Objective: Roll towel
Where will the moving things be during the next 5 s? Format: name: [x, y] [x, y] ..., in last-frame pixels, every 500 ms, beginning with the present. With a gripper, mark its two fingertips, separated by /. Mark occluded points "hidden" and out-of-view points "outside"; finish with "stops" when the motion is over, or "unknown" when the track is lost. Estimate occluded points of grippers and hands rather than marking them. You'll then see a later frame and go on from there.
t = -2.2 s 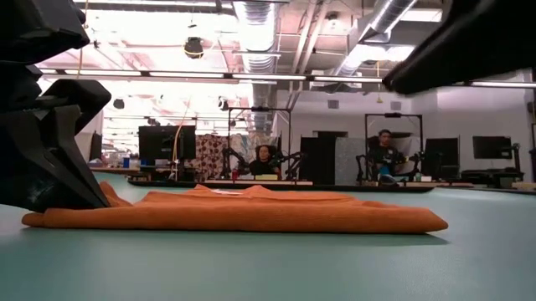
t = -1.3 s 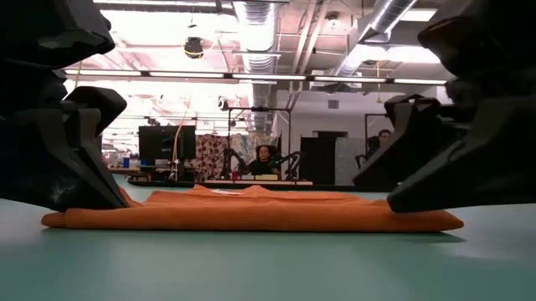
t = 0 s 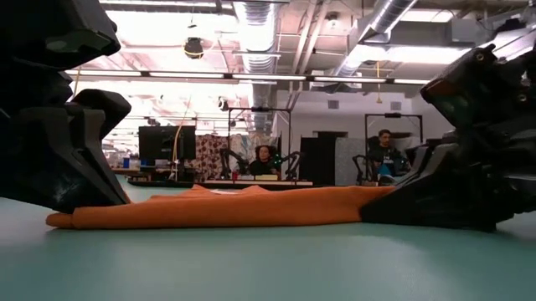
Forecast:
orange towel: [245, 207] [268, 207] [278, 196] [277, 192] [275, 190] [279, 188] [281, 189] [283, 190] [283, 190] [287, 193] [297, 198]
left gripper: [123, 207]/[131, 203] [102, 224]/[112, 217] [157, 143]/[164, 134] [187, 179]/[195, 173] [157, 196]/[170, 191] [142, 210]/[155, 203] [135, 198]/[143, 192] [136, 172]/[142, 165] [175, 117]/[180, 108] [195, 178]/[202, 172] [189, 192]/[196, 186]
right gripper: [359, 213]/[368, 205] [410, 209]/[415, 201] [405, 172]/[415, 175] [393, 163]/[405, 169] [378, 172]/[393, 179] [382, 187]/[396, 189] [388, 198]/[401, 197] [393, 207]/[405, 204] [392, 207]/[404, 204] [390, 205]/[403, 203] [385, 195]/[397, 196]

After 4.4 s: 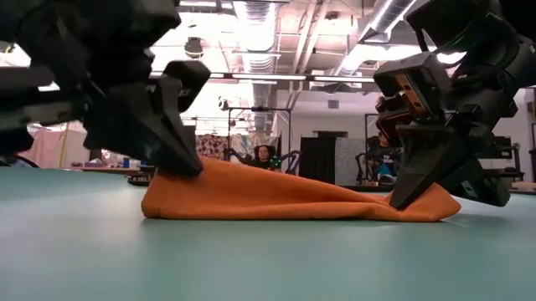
orange towel: [285, 192] [295, 197] [303, 201] [301, 202] [299, 202] [297, 203] [295, 204] [293, 204] [295, 204] stops
left gripper: [196, 176]/[203, 169] [190, 190]/[197, 183] [185, 201]/[192, 195] [182, 202]/[187, 198] [182, 201]/[187, 198] [183, 197]/[189, 192] [184, 193]/[191, 186] [185, 190]/[193, 183] [185, 195]/[193, 189] [186, 200]/[193, 196] [187, 201]/[195, 198]
right gripper: [391, 207]/[404, 204] [386, 197]/[398, 197] [381, 184]/[389, 184] [380, 164]/[373, 153] [392, 167]/[385, 159] [391, 182]/[386, 174] [389, 196]/[387, 190] [390, 207]/[387, 200] [395, 201]/[381, 190] [400, 195]/[376, 180] [402, 207]/[382, 192]

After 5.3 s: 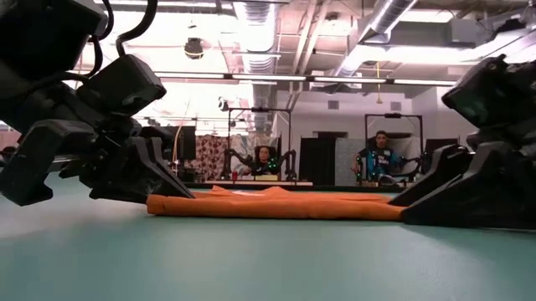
orange towel: [300, 205] [298, 203] [296, 202] [295, 199] [293, 194] [291, 189] [290, 187] [290, 186] [289, 185] [291, 187] [295, 193]
left gripper: [188, 201]/[196, 198] [189, 201]/[197, 198] [189, 201]/[197, 199] [166, 208]/[173, 202] [149, 197]/[156, 189] [164, 136]/[171, 129] [187, 152]/[194, 145] [210, 168]/[217, 160] [221, 180]/[228, 172] [212, 186]/[218, 178] [216, 196]/[222, 191]
right gripper: [401, 217]/[388, 203] [396, 215]/[397, 199] [389, 209]/[398, 202] [389, 195]/[398, 193] [385, 182]/[396, 185] [375, 177]/[387, 180] [372, 177]/[385, 180] stops

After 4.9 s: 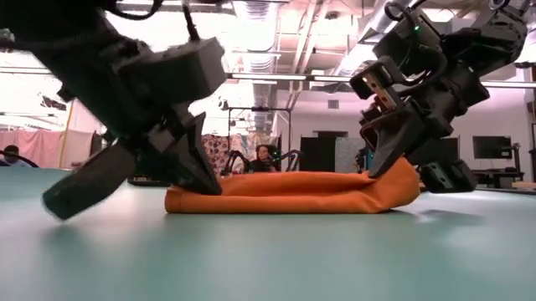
left gripper: [216, 196]/[222, 191] [214, 197]/[220, 193] [213, 198]/[219, 195] [218, 195]/[224, 191] [221, 161]/[227, 155] [216, 163]/[222, 156] [212, 185]/[219, 180] [212, 197]/[218, 194] stops
right gripper: [369, 176]/[381, 180] [369, 179]/[379, 181] [393, 182]/[391, 176] [376, 163]/[372, 156] [368, 192]/[366, 188] [369, 201]/[368, 198] [378, 157]/[374, 153] [384, 154]/[375, 144] [386, 212]/[368, 189] [379, 209]/[371, 194] [372, 207]/[375, 199]

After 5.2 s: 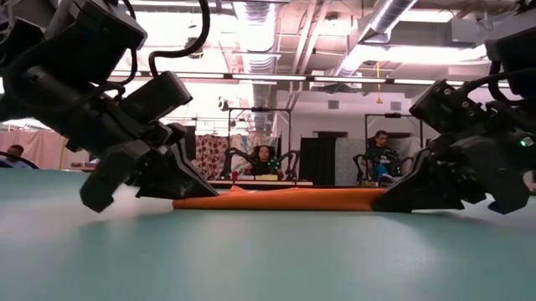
orange towel: [293, 199] [310, 200] [320, 195] [315, 184] [304, 181] [307, 184] [312, 183] [313, 183] [315, 185] [317, 189] [316, 190]
left gripper: [213, 197]/[219, 194] [229, 181]/[236, 176] [230, 183]/[238, 179] [218, 194]/[229, 190] [209, 200]/[221, 195] [213, 203]/[223, 197] [208, 140]/[214, 134] [236, 127]/[244, 119] [254, 179]/[261, 172] [245, 193]/[251, 189] [241, 199]/[247, 196]
right gripper: [371, 206]/[375, 200] [393, 205]/[398, 200] [400, 187]/[409, 188] [389, 162]/[400, 169] [379, 161]/[391, 167] [382, 172]/[393, 174] [386, 177]/[396, 178] [384, 177]/[395, 179] [383, 177]/[394, 178] [377, 173]/[388, 175] [368, 167]/[376, 170]

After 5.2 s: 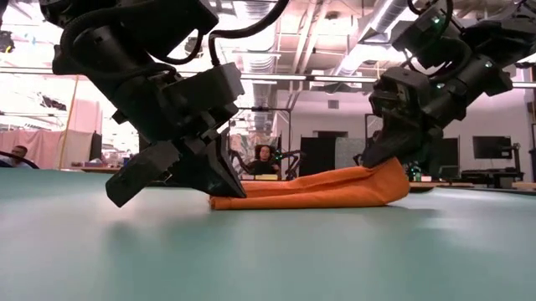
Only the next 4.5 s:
orange towel: [315, 190] [315, 190] [312, 191] [295, 192] [278, 194] [269, 195] stops
left gripper: [241, 199]/[247, 196] [242, 199]/[248, 196] [234, 199]/[240, 196] [222, 185]/[227, 181] [209, 171]/[215, 166] [199, 180]/[205, 176] [198, 193]/[204, 190] [204, 193]/[210, 190] stops
right gripper: [363, 165]/[370, 167] [357, 165]/[353, 160] [356, 135]/[351, 131] [357, 161]/[352, 157] [357, 187]/[354, 183] [350, 184]/[346, 179] [344, 175]/[337, 169] [344, 189]/[333, 178] [339, 203]/[331, 189] [331, 202]/[333, 193]

